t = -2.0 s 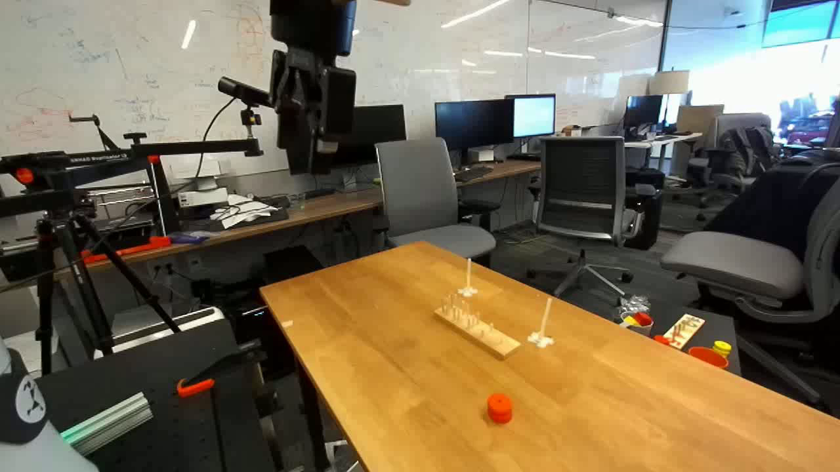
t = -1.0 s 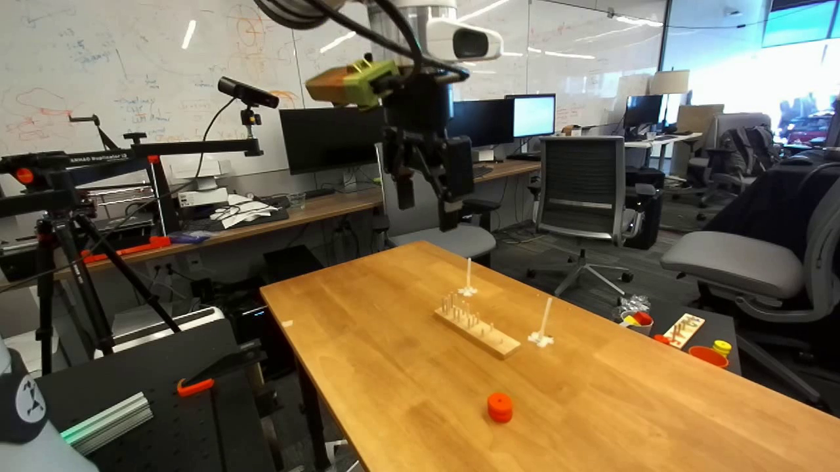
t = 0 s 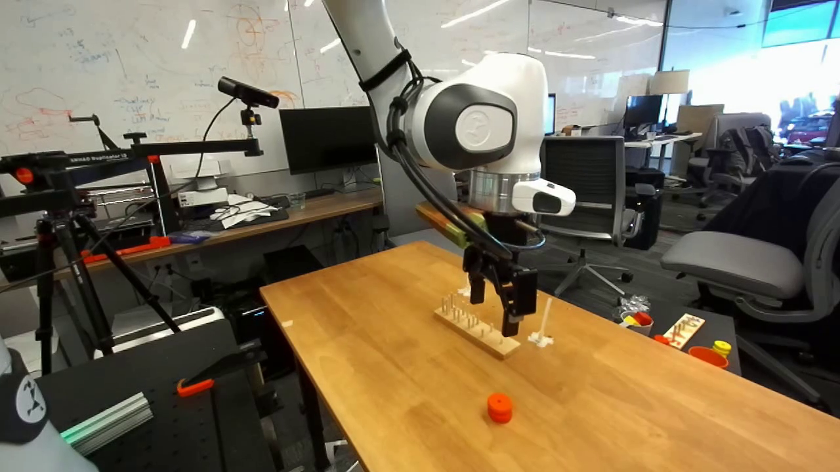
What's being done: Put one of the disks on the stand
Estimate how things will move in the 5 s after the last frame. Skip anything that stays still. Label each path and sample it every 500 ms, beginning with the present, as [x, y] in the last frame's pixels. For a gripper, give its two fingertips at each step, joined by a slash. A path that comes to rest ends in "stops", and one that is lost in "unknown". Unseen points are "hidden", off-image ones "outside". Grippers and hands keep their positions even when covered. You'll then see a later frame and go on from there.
orange disk: [499, 404] [499, 404] [499, 404] [499, 404] [499, 404] [499, 404] [498, 402] [498, 401] [498, 399] [499, 375] [500, 349]
gripper: [509, 334]/[478, 305] [497, 370]/[468, 336] [513, 391]/[483, 355] [515, 409]/[487, 371] [521, 418]/[493, 380] [524, 423]/[496, 385] [517, 418]/[499, 394] [519, 417]/[493, 382] [509, 410]/[494, 390] [507, 408]/[495, 392] [515, 379]/[503, 365]

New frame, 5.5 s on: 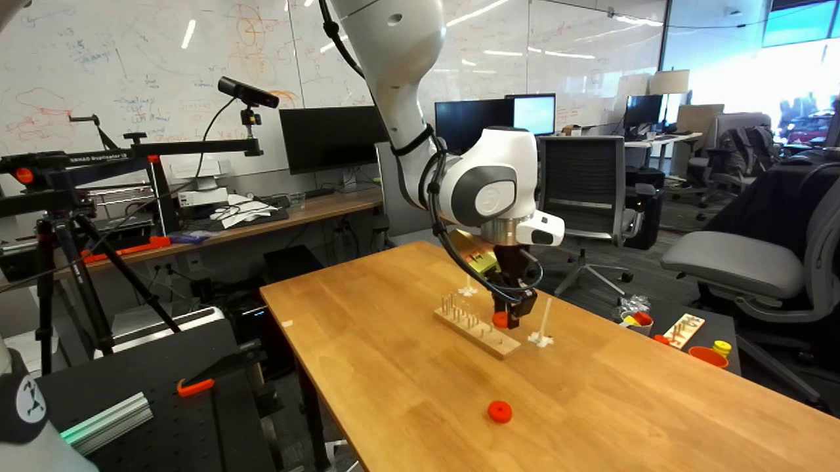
orange disk: [501, 320] [481, 316] [475, 321] [478, 318] [481, 320] [483, 322] [489, 321] [491, 320] [485, 321] [484, 324] [483, 328]
gripper: [513, 327]/[501, 315] [489, 323]/[478, 312] [483, 328]/[473, 318] [488, 324]/[477, 314] [494, 323]/[483, 314] [493, 329]/[482, 319] [498, 328]/[487, 318] [501, 327]/[489, 317] [495, 326]/[484, 317] [495, 332]/[481, 320] [504, 331]/[479, 310]

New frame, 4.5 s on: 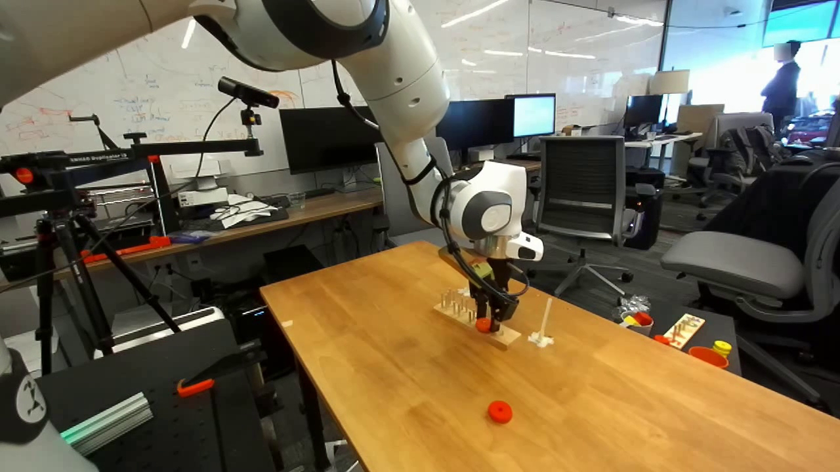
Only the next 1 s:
gripper: [495, 331]/[482, 320] [503, 333]/[478, 312] [516, 272]/[487, 255]

